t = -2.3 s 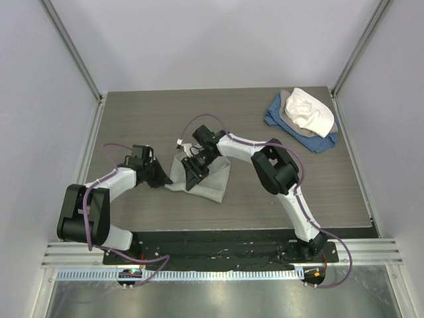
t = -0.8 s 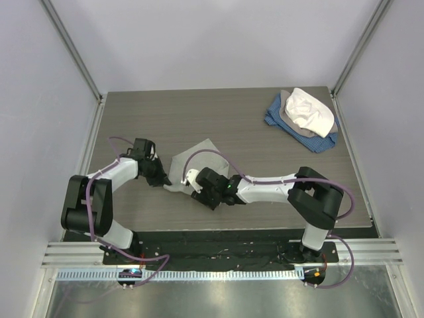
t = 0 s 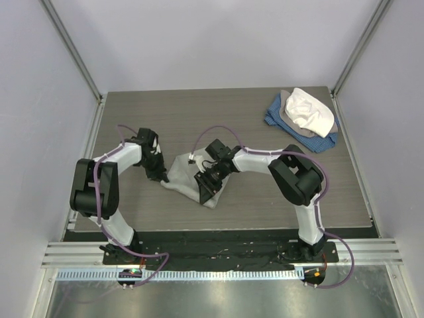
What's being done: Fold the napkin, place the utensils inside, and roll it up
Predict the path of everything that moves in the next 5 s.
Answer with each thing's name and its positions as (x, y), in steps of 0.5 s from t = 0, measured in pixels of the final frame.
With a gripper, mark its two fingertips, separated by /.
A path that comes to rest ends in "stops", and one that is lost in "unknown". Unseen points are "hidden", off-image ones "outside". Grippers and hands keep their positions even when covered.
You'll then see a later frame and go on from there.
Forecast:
robot's left gripper: (168, 182)/(168, 181) (169, 182)/(169, 182) (170, 182)/(170, 182) (168, 183)/(173, 181) (155, 177)/(168, 169) (166, 175)/(174, 169) (173, 177)/(175, 176) (172, 183)/(172, 182) stops
robot's right gripper: (201, 204)/(203, 201) (195, 187)/(204, 173) (188, 196)/(195, 181) (188, 191)/(190, 187) (191, 193)/(192, 191) (191, 193)/(192, 192) (191, 193)/(192, 192) (190, 191)/(194, 188) (194, 180)/(203, 170) (188, 196)/(193, 177) (193, 195)/(196, 180)

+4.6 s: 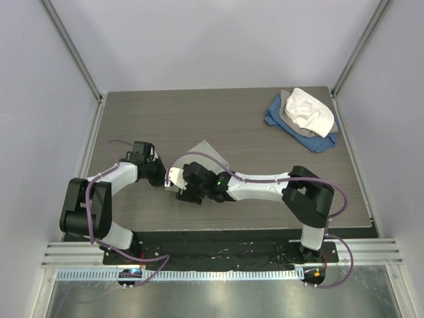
grey napkin: (201, 174) (201, 173) (200, 173) (198, 176) (199, 180) (199, 182) (199, 182) (199, 182) (200, 181) (202, 186) (203, 188)
robot's left gripper: (173, 182)/(173, 182) (173, 182)/(173, 182) (166, 181)/(173, 177) (159, 184)/(170, 178) (164, 191)/(171, 186) (170, 189)/(171, 189) (172, 188)/(172, 188) (171, 188)/(172, 188) (163, 187)/(172, 182) (162, 190)/(172, 183) (169, 189)/(175, 184)
robot's right gripper: (190, 194)/(195, 176) (192, 193)/(195, 180) (192, 191)/(193, 186) (190, 195)/(191, 193) (192, 200)/(192, 199) (192, 196)/(196, 190) (190, 206)/(194, 187) (193, 200)/(196, 184) (192, 196)/(193, 192) (192, 199)/(193, 198) (194, 201)/(196, 200)

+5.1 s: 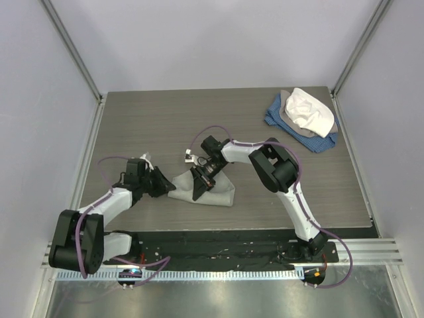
robot's left gripper: (172, 188)/(175, 187) (175, 187)/(175, 187) (174, 187)/(174, 187) (174, 187)/(174, 187) (165, 182)/(174, 176) (169, 187)/(176, 182) (176, 188)/(176, 188) (177, 188)/(177, 188) (177, 188)/(177, 188) (175, 188)/(180, 185) (166, 185)/(176, 178)
robot's right gripper: (194, 200)/(196, 200) (196, 188)/(205, 180) (194, 201)/(199, 182) (196, 197)/(198, 189) (196, 195)/(197, 193) (196, 202)/(197, 201) (196, 197)/(201, 194) (191, 202)/(197, 184) (195, 200)/(199, 182) (196, 197)/(199, 189) (193, 203)/(195, 199)

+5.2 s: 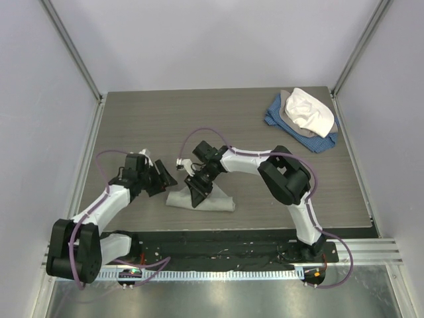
robot's left gripper: (165, 188)/(176, 182) (172, 194)/(179, 189) (178, 194)/(178, 194) (178, 193)/(178, 193) (178, 193)/(179, 193) (179, 192)/(179, 192) (169, 188)/(179, 182) (169, 188)/(179, 182) (179, 191)/(182, 189) stops
robot's right gripper: (194, 207)/(195, 204) (195, 207)/(197, 205) (195, 198)/(201, 192) (192, 202)/(198, 183) (196, 205)/(201, 185) (198, 205)/(201, 190) (198, 200)/(200, 195) (198, 203)/(199, 202) (199, 204)/(201, 204) (198, 190)/(207, 184) (199, 206)/(205, 186)

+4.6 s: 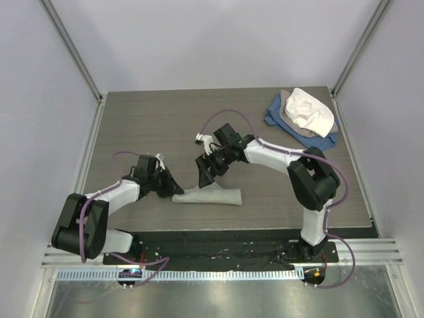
robot's left gripper: (183, 191)/(183, 191) (182, 191)/(182, 191) (181, 191)/(183, 189) (168, 185)/(181, 179) (174, 189)/(183, 185) (182, 189)/(182, 189) (184, 187)/(184, 187) (185, 188)/(185, 188) (177, 189)/(187, 185) (173, 188)/(185, 183) (180, 186)/(189, 182)
robot's right gripper: (199, 187)/(209, 179) (200, 205)/(207, 185) (204, 201)/(207, 190) (203, 198)/(205, 195) (202, 203)/(204, 203) (202, 196)/(208, 196) (200, 195)/(209, 176) (203, 202)/(209, 181) (206, 197)/(209, 189) (204, 196)/(207, 194) (205, 200)/(208, 200)

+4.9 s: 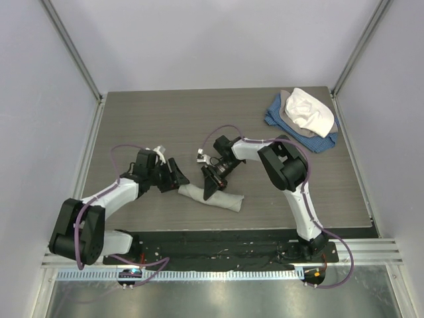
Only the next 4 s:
grey napkin: (211, 197) (214, 193) (215, 190) (214, 190) (215, 189) (229, 175) (244, 164) stops
robot's left gripper: (179, 186)/(189, 181) (188, 186)/(189, 185) (189, 183)/(190, 183) (189, 183)/(190, 183) (186, 183)/(192, 180) (162, 160)/(175, 150) (147, 147)/(163, 138) (141, 142)/(159, 135) (132, 150)/(154, 146)
robot's right gripper: (205, 200)/(208, 200) (204, 194)/(211, 195) (208, 183)/(219, 169) (205, 197)/(213, 178) (209, 196)/(216, 182) (222, 179)/(230, 172) (238, 164)/(251, 160) (234, 153)/(254, 149) (257, 146)/(280, 144)

